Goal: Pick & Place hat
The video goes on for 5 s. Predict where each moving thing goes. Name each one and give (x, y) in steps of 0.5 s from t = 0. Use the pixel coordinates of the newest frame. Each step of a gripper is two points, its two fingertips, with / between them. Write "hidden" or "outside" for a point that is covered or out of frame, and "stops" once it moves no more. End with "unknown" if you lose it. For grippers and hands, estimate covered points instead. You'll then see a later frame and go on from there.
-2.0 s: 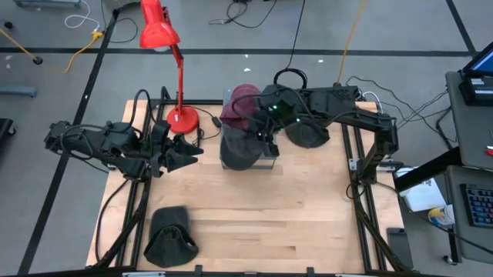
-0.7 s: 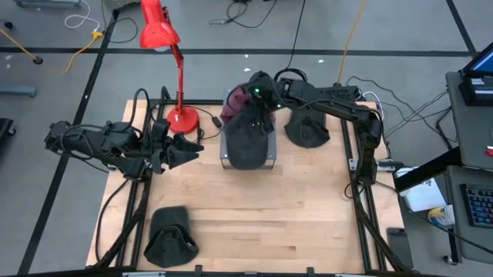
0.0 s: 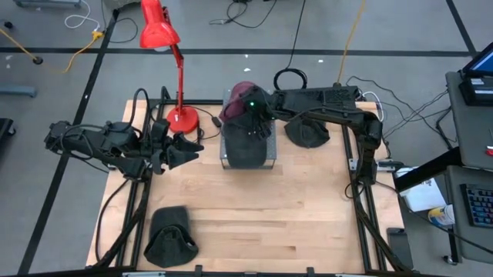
robot's right gripper: (244, 118)/(242, 115) (247, 120)/(244, 110) (260, 120)/(265, 109) (290, 123)/(301, 119) (311, 121)/(323, 119) (322, 102)/(334, 101) (328, 91)/(340, 91) (323, 107)/(333, 107) (319, 115)/(328, 115) (318, 115)/(325, 116) (320, 115)/(320, 115)

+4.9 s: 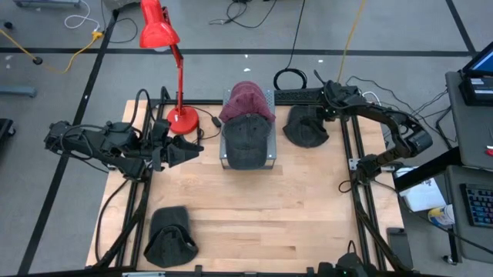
dark gray baseball cap: (305, 127) (312, 126) (316, 112) (312, 75) (291, 85) (270, 96) (251, 108) (245, 133) (246, 133) (244, 139) (242, 145)
robot's left gripper: (203, 149)/(199, 155) (203, 150)/(199, 155) (203, 150)/(198, 155) (203, 150)/(198, 155) (203, 151)/(198, 152) (197, 147)/(188, 141) (209, 155)/(194, 143) (224, 159)/(208, 146) (220, 155)/(212, 149) (215, 153)/(214, 153) (215, 159)/(215, 159)
robot's right gripper: (320, 115)/(321, 115) (325, 112)/(326, 112) (333, 103)/(333, 103) (333, 68)/(333, 68) (310, 69)/(310, 69) (291, 85)/(291, 84) (266, 119)/(267, 119) (263, 144)/(263, 144) (263, 143)/(263, 143) (260, 153)/(261, 153) (259, 169)/(266, 158)

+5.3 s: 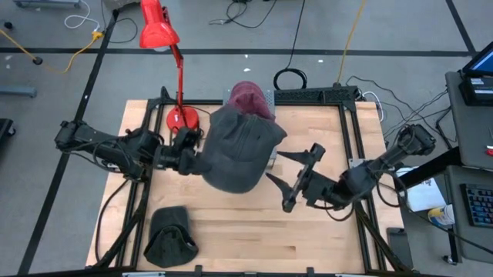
dark gray baseball cap: (240, 148) (229, 167) (218, 170) (221, 166) (241, 169) (251, 167) (249, 163) (250, 164) (260, 168) (264, 163) (250, 149)
robot's left gripper: (211, 168)/(211, 168) (198, 193)/(198, 193) (188, 190)/(188, 190) (194, 188)/(194, 188) (216, 191)/(216, 191) (224, 187)/(223, 187) (223, 180)/(223, 180) (223, 179)/(223, 179) (222, 171)/(222, 178) (209, 165)/(206, 178) (203, 162)/(199, 175)
robot's right gripper: (266, 173)/(277, 153) (276, 182)/(281, 163) (290, 172)/(289, 158) (288, 152)/(288, 138) (263, 153)/(261, 136) (267, 167)/(263, 149) (282, 183)/(273, 166) (284, 178)/(279, 168) (284, 170)/(283, 169) (271, 166)/(270, 164) (257, 144)/(257, 142)

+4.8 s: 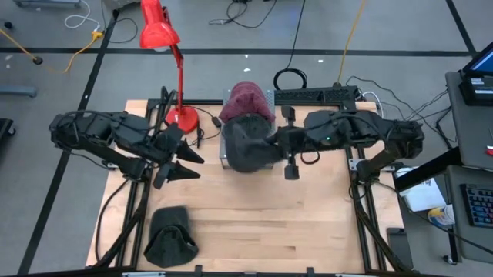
dark gray baseball cap: (251, 150) (247, 149) (243, 147) (244, 144) (246, 144) (246, 142) (246, 139) stops
robot's right gripper: (259, 147)/(259, 146) (256, 142)/(256, 141) (249, 142)/(249, 140) (244, 130)/(244, 129) (241, 123)/(241, 122) (242, 115)/(242, 114) (243, 114)/(242, 111) (244, 114)/(243, 105) (249, 147)/(247, 131) (250, 196)/(244, 180) (247, 190)/(244, 175)

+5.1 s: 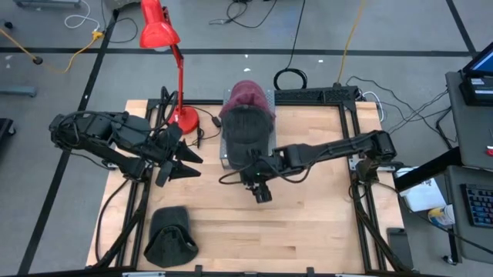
dark gray baseball cap: (170, 238) (170, 238) (170, 238) (170, 238) (170, 238) (170, 238) (170, 238) (170, 237) (170, 237) (169, 237) (178, 224)
robot's left gripper: (202, 161)/(200, 173) (202, 161)/(200, 173) (198, 166)/(198, 176) (182, 175)/(193, 178) (175, 190)/(190, 189) (173, 203)/(189, 203) (175, 214)/(190, 214) (178, 221)/(192, 220) (177, 221)/(190, 220) (184, 219)/(185, 219) (194, 215)/(194, 215)
robot's right gripper: (246, 187)/(243, 172) (247, 184)/(243, 169) (259, 190)/(256, 174) (282, 177)/(278, 159) (288, 170)/(283, 152) stops

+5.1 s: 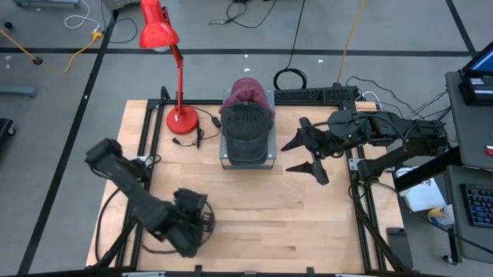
dark gray baseball cap: (180, 222) (193, 192) (197, 167) (201, 143) (205, 121) (215, 113) (222, 108) (225, 111) (242, 121) (279, 142) (316, 163)
robot's left gripper: (196, 211)/(196, 211) (198, 181)/(198, 181) (184, 150)/(184, 150) (178, 139)/(178, 139) (185, 140)/(186, 140) (194, 136)/(194, 136) (202, 130)/(202, 131) (201, 129)/(201, 129) (201, 117)/(210, 131) (205, 140)/(215, 156) (204, 144)/(214, 160)
robot's right gripper: (286, 170)/(281, 151) (280, 165)/(276, 147) (268, 160)/(263, 142) (243, 157)/(241, 144) (234, 136)/(235, 130) (242, 114)/(239, 109) (244, 116)/(240, 111) (250, 125)/(250, 125) (289, 125)/(289, 124) (309, 149)/(308, 148) (321, 160)/(321, 159)

